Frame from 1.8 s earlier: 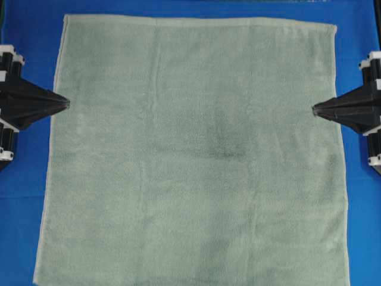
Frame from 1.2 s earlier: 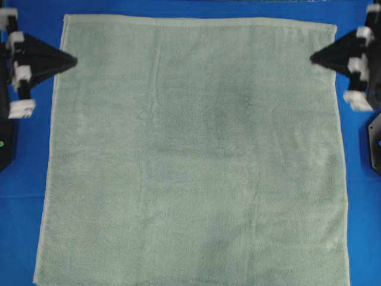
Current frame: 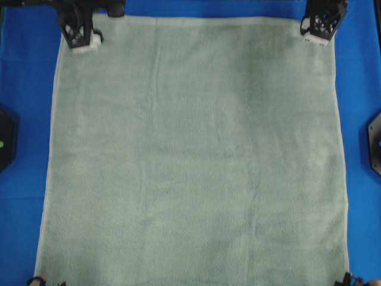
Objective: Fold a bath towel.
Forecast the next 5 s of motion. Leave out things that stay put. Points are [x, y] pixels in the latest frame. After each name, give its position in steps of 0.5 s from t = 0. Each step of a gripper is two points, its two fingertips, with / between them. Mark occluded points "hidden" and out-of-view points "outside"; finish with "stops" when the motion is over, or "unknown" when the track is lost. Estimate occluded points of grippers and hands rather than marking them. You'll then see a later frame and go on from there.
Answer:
pale green bath towel: [195, 154] [195, 154] [195, 154] [195, 149] [194, 179] [193, 200] [192, 211] [192, 219] stops
robot's left gripper: [101, 9]/[105, 43] [105, 13]/[109, 46] [106, 36]/[107, 41] [87, 22]/[87, 29] [66, 86]/[67, 92] [69, 181]/[69, 187] [64, 269]/[62, 276] [74, 281]/outside [93, 270]/outside [82, 191]/[79, 229] [75, 143]/[77, 178]
robot's right gripper: [299, 35]/[306, 8] [298, 37]/[304, 12] [302, 33]/[305, 21] [314, 13]/outside [315, 87]/[319, 73] [305, 200]/[308, 186] outside/[307, 280] outside/[313, 281] outside/[332, 268] [327, 222]/[344, 189] [322, 174]/[338, 144]

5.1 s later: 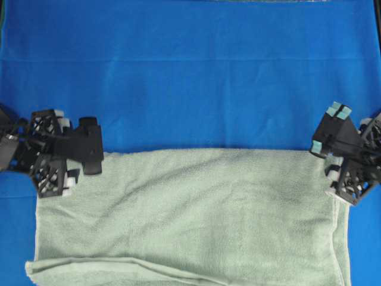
pale green bath towel: [192, 219] [192, 219] [192, 219] [190, 186] [195, 153] [197, 141] [208, 143] [211, 162] [202, 165] [184, 150] [183, 146]
robot's left gripper: [76, 139]/[79, 172] [81, 141]/[85, 167] [84, 155]/[85, 162] [74, 152]/[75, 161] [47, 169]/[48, 180] [75, 242]/[74, 254] [109, 267]/[109, 280] [121, 280]/outside [70, 182]/[73, 190] [56, 164]/[60, 171] [49, 153]/[62, 179]
robot's right gripper: [321, 173]/[335, 144] [317, 174]/[330, 149] [317, 171]/[324, 156] [318, 158]/[327, 139] [321, 91]/[336, 70] outside outside [372, 40]/outside [294, 26]/[309, 10] [251, 19]/[262, 3] [237, 18]/outside

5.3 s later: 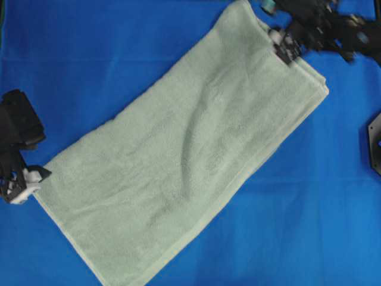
pale green bath towel: [183, 146] [183, 146] [183, 146] [185, 145] [189, 145] [183, 148] [155, 163] [154, 166] stops
robot's left gripper: [35, 144]/[52, 176] [33, 142]/[49, 174] [35, 143]/[51, 174] [35, 142]/[52, 173] [38, 143]/[54, 174] [40, 145]/[56, 176] [44, 147]/[59, 178] [46, 148]/[61, 180] [63, 158]/[65, 196] [76, 238]/[45, 270] [109, 233]/[83, 261]
robot's right gripper: [266, 32]/[289, 2] [297, 64]/[320, 34] [275, 71]/[294, 46] [279, 66]/[288, 55] [309, 63]/[319, 52] [262, 77]/[271, 65] [189, 152]/[194, 137] [183, 164]/[188, 150] [178, 176]/[190, 141] [198, 159]/[212, 123] [201, 156]/[215, 120]

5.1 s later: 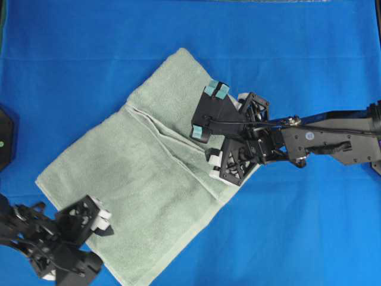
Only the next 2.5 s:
pale green bath towel: [154, 167] [153, 167] [150, 157] [182, 135] [192, 130] [195, 129]
robot's left gripper: [114, 232]/[89, 259] [108, 227]/[103, 234] [99, 201]/[94, 207] [201, 122]/[194, 127] [244, 115]/[237, 120] [260, 87]/[245, 119]
robot's right gripper: [202, 156]/[216, 120] [210, 160]/[222, 124] [225, 164]/[237, 127] [266, 161]/[278, 125] [280, 155]/[292, 119] [279, 154]/[292, 118]

